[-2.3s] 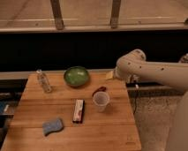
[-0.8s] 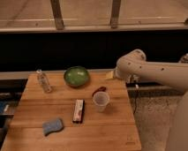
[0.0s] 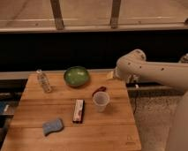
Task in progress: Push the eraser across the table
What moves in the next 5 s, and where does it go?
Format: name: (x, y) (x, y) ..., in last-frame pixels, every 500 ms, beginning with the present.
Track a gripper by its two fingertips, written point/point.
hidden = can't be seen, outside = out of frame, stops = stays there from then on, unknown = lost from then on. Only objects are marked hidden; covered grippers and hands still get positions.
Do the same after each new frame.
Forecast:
robot's right gripper: (107, 80)/(123, 81) (113, 80)/(118, 81) (106, 81)/(108, 81) (97, 85)/(98, 85) (92, 91)/(93, 91) (91, 92)/(92, 92) (90, 93)/(91, 93) (86, 97)/(87, 97) (84, 100)/(85, 100) (85, 104)/(86, 103) (85, 105)/(87, 105)

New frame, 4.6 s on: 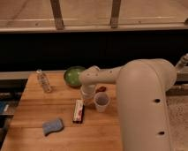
black eraser with white label: (79, 111) (81, 111) (75, 114) (74, 114) (73, 115) (73, 115) (71, 115) (70, 116) (68, 117) (68, 117) (65, 119)
robot's right gripper: (85, 104)/(86, 104) (86, 106)/(87, 105) (78, 111)/(79, 111) (70, 111)/(72, 111) (67, 110)/(68, 110) (67, 110)/(68, 109) (75, 103)/(76, 102) (75, 108)/(77, 107) (76, 110)/(77, 110) (74, 112)/(75, 112) (67, 116)/(68, 115)

